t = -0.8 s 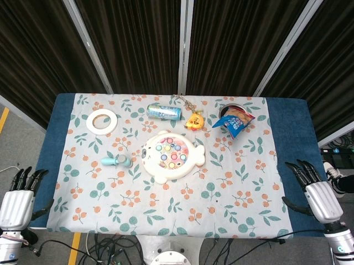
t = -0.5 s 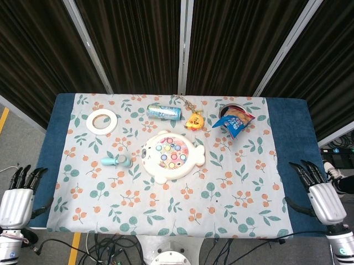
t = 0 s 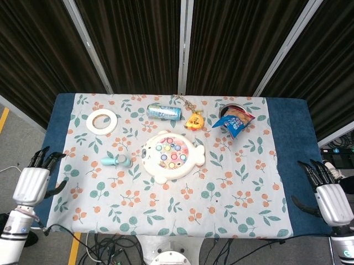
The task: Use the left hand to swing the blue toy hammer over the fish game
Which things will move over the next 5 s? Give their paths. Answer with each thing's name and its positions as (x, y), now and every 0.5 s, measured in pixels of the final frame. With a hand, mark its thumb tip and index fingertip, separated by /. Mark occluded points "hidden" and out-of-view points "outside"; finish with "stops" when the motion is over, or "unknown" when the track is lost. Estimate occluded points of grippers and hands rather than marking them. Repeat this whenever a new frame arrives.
blue toy hammer: (118, 161) (118, 161) (118, 161) (118, 161) (118, 161) (118, 161) (119, 160) (128, 155) (143, 153) (153, 152) (157, 151)
left robot hand: (66, 181)/(66, 155) (106, 162)/(113, 145) (113, 165)/(118, 151) (117, 166)/(121, 153) (119, 165)/(122, 152) (121, 164)/(122, 152) (122, 163)/(123, 152) (130, 158)/(132, 148) (144, 156)/(148, 146) (152, 155)/(159, 144) (156, 154)/(163, 143)
right robot hand: (291, 196)/(298, 161) (292, 194)/(299, 160) (292, 194)/(299, 160) (293, 193)/(299, 159) (293, 193)/(299, 159) (293, 193)/(299, 159) (294, 194)/(300, 160) (295, 195)/(300, 161) (298, 195)/(305, 161) (301, 195)/(309, 160) (302, 196)/(311, 162)

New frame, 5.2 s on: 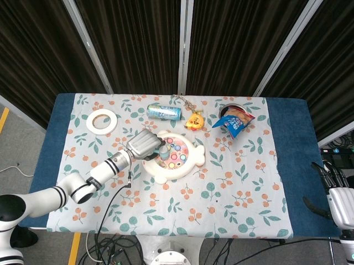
blue toy hammer: (159, 151) (163, 150) (171, 151) (174, 151) (178, 150) (161, 145) (121, 149) (113, 156) (111, 161) (111, 158) (112, 156)
left robot hand: (158, 153)/(165, 143) (161, 153)/(169, 142) (169, 155)/(178, 145) (172, 154)/(181, 144) (176, 154)/(185, 144) (160, 149)/(167, 137) (122, 153)/(126, 141) (114, 161)/(118, 148) (111, 166)/(118, 150) (113, 163)/(119, 148) (113, 162)/(118, 147)

